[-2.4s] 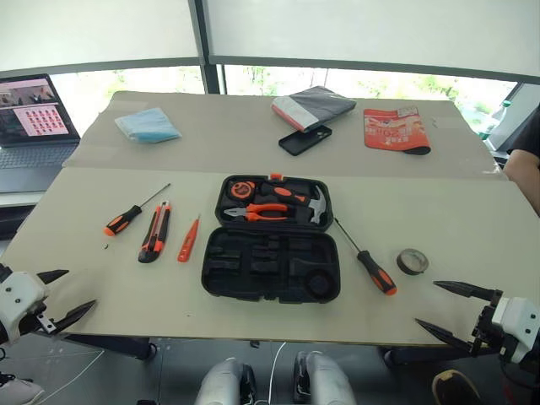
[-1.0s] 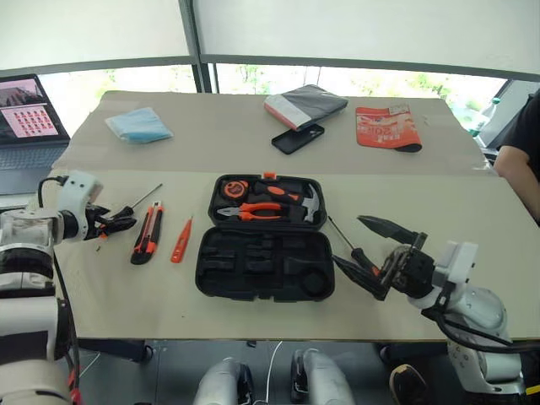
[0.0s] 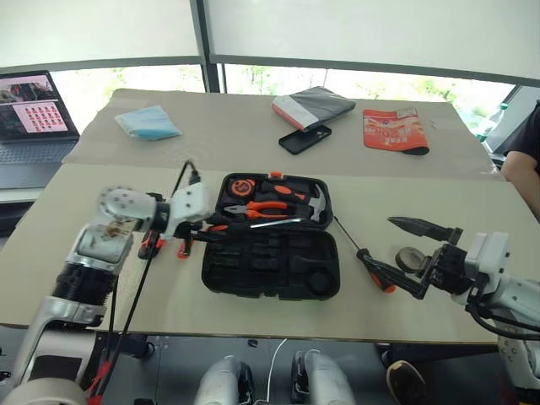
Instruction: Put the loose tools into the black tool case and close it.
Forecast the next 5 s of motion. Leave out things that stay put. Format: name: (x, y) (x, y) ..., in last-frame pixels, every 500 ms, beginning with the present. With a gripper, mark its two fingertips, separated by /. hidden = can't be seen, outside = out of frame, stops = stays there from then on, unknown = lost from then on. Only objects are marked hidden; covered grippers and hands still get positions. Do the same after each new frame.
black and orange screwdriver: (245, 226) (260, 231) (260, 234) (264, 235) (267, 236) (267, 237) (265, 238) (266, 237) (263, 238) stops
black and orange screwdriver: (370, 262) (373, 264) (374, 264) (374, 264) (376, 265) (378, 266) (376, 265) (378, 265) (376, 262) (352, 228) (301, 235)
left gripper: (236, 223)/(235, 236) (253, 228)/(251, 238) (256, 231)/(254, 239) (262, 228)/(259, 235) (271, 230)/(269, 237) (258, 214)/(259, 237) (237, 231)/(238, 268) (236, 239)/(236, 285) (249, 233)/(249, 281) (241, 227)/(243, 271) (216, 234)/(222, 275)
right gripper: (386, 219)/(359, 256) (385, 223)/(360, 260) (383, 223)/(357, 260) (381, 223)/(356, 259) (385, 227)/(359, 261) (431, 258)/(397, 284) (443, 269)/(409, 292) (417, 273)/(390, 293) (393, 270)/(377, 280) (370, 233)/(360, 247) (314, 233)/(313, 244)

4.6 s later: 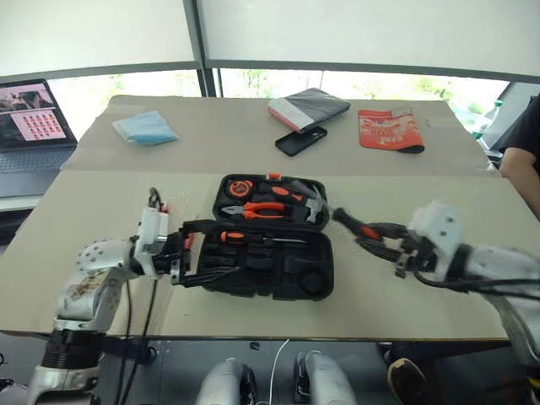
black and orange screwdriver: (346, 219) (290, 239) (289, 245) (288, 248) (288, 251) (285, 252) stops
roll of black tape: hidden (418, 265) (414, 263) (412, 262) (410, 261) hidden (406, 259) stops
left gripper: (238, 226)/(241, 269) (210, 236)/(217, 276) (209, 232)/(217, 272) (208, 229)/(217, 270) (208, 227)/(217, 267) (184, 236)/(197, 271) (127, 247)/(151, 270) (117, 244)/(150, 256) (172, 227)/(201, 234) (183, 227)/(206, 230) (192, 213)/(212, 217)
right gripper: (364, 224)/(355, 240) (301, 235)/(302, 246) (297, 238)/(298, 249) (293, 237)/(293, 249) (289, 235)/(289, 250) (282, 237)/(281, 245) (318, 222)/(311, 243) (355, 211)/(340, 251) (343, 201)/(330, 246) stops

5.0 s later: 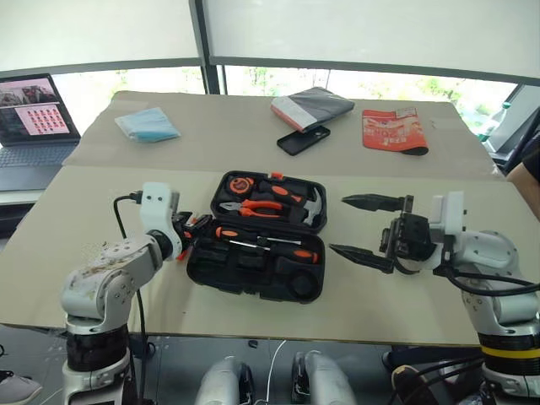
orange voltage tester pen: (187, 239) (187, 238) (188, 237) (181, 236) (186, 228) (230, 251) (235, 250) stops
left gripper: (192, 213)/(212, 217) (180, 224)/(199, 226) (181, 232)/(199, 233) (179, 232)/(189, 234) (183, 224)/(192, 229) (226, 246)/(229, 259) (235, 244)/(233, 254) (236, 246)/(234, 256) (242, 245)/(241, 251) (246, 248)/(245, 254) (198, 251)/(207, 257)
right gripper: (341, 199)/(328, 246) (342, 205)/(329, 250) (341, 208)/(328, 253) (338, 201)/(326, 248) (325, 188)/(315, 240) (318, 211)/(315, 260) (320, 229)/(317, 276) (322, 226)/(317, 273) (327, 231)/(322, 274) (331, 238)/(325, 279) (338, 242)/(331, 282)

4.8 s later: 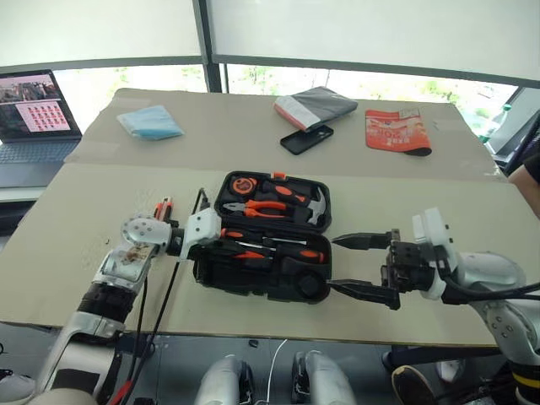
orange and black utility knife: (157, 229) (158, 228) (158, 228) (157, 230) (157, 230) (229, 266) (237, 271) (244, 276) (247, 279) stops
left gripper: (246, 246)/(245, 252) (125, 257)/(150, 264) (83, 245)/(120, 249) (129, 229)/(155, 229) (153, 224)/(170, 224) (228, 256)/(228, 283) (233, 261)/(231, 284) (238, 266)/(235, 285) (259, 229)/(259, 240) (263, 245)/(261, 253) (266, 260)/(264, 266)
right gripper: (331, 241)/(326, 282) (349, 242)/(339, 281) (355, 232)/(342, 273) (346, 219)/(333, 261) (343, 211)/(329, 253) (351, 240)/(343, 286) (351, 241)/(342, 287) (352, 243)/(341, 289) (354, 245)/(343, 290) (363, 251)/(350, 294) (372, 257)/(358, 297)

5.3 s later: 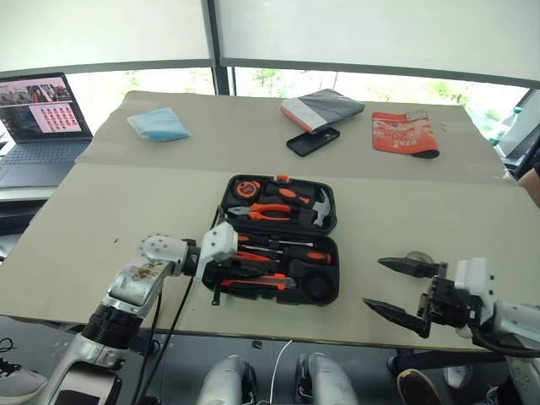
black tool case: (273, 241) (268, 241) (267, 241) (267, 241) (267, 241) (269, 241) (270, 241) (268, 241) (266, 243) (269, 250) (273, 262)
black and orange screwdriver: (261, 240) (256, 241) (255, 241) (255, 241) (255, 241) (256, 241) (258, 242) (256, 242) (253, 244) (255, 252) (259, 262)
black and orange screwdriver: (294, 255) (290, 254) (289, 254) (289, 254) (289, 255) (290, 255) (292, 255) (290, 255) (288, 256) (291, 264) (295, 275)
orange voltage tester pen: (244, 256) (238, 257) (236, 257) (236, 257) (236, 257) (238, 257) (239, 258) (237, 258) (235, 261) (237, 269) (241, 281)
orange and black utility knife: (251, 281) (247, 280) (246, 280) (246, 281) (246, 281) (248, 281) (249, 281) (248, 282) (247, 284) (249, 294) (252, 306)
roll of black tape: (418, 264) (412, 261) (403, 257) (390, 253) (378, 248) (337, 266) (318, 284) (315, 286) (313, 287) (317, 295) (324, 308)
left gripper: (268, 269)/(266, 273) (209, 241)/(210, 275) (201, 235)/(203, 276) (216, 240)/(219, 281) (231, 244)/(234, 286) (223, 251)/(226, 294) (214, 255)/(217, 298) (197, 229)/(203, 248) (204, 223)/(206, 228) (205, 227)/(214, 236) (191, 225)/(211, 244)
right gripper: (377, 261)/(362, 300) (458, 309)/(429, 335) (453, 299)/(425, 319) (417, 276)/(400, 290) (381, 253)/(375, 261) (336, 270)/(332, 278) (314, 286)/(312, 301) (333, 251)/(332, 266) (332, 234)/(331, 238) (337, 230)/(332, 240) (362, 219)/(349, 239)

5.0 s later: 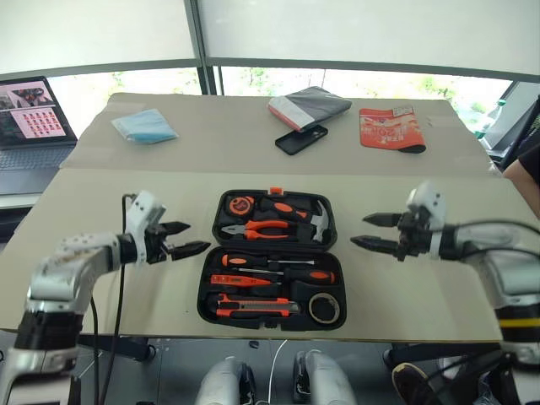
black tool case: (273, 262) (273, 262) (274, 260) (273, 244) (271, 250) (270, 271) (269, 271) (260, 265) (258, 260) (256, 254) (255, 255)
black and orange screwdriver: (259, 262) (259, 262) (260, 261) (259, 250) (257, 241) hidden hidden hidden hidden hidden hidden
black and orange screwdriver: (295, 275) (295, 276) (296, 274) (295, 261) (292, 256) hidden hidden hidden hidden hidden hidden
orange voltage tester pen: (241, 281) (241, 282) (242, 280) (242, 266) (240, 258) hidden hidden hidden hidden hidden hidden
orange and black utility knife: (252, 306) (252, 308) (253, 304) (253, 290) (249, 283) hidden hidden hidden hidden hidden hidden
roll of black tape: (324, 308) (325, 310) (324, 307) (323, 291) (316, 288) hidden hidden hidden hidden hidden hidden
left gripper: (191, 225)/(211, 244) (217, 223)/(217, 228) (223, 221)/(223, 227) (219, 212)/(219, 217) (201, 217)/(207, 230) (192, 241)/(202, 261) (210, 232)/(213, 241) (227, 227)/(225, 232) (241, 226)/(240, 230) (255, 225)/(254, 228) (259, 230)/(259, 233)
right gripper: (362, 219)/(349, 239) (331, 222)/(331, 229) (329, 226)/(329, 232) (329, 217)/(329, 222) (344, 229)/(342, 242) (345, 265)/(342, 285) (334, 296)/(331, 305) (325, 294)/(324, 298) (330, 283)/(329, 287) (336, 273)/(335, 276) (325, 285)/(324, 289)

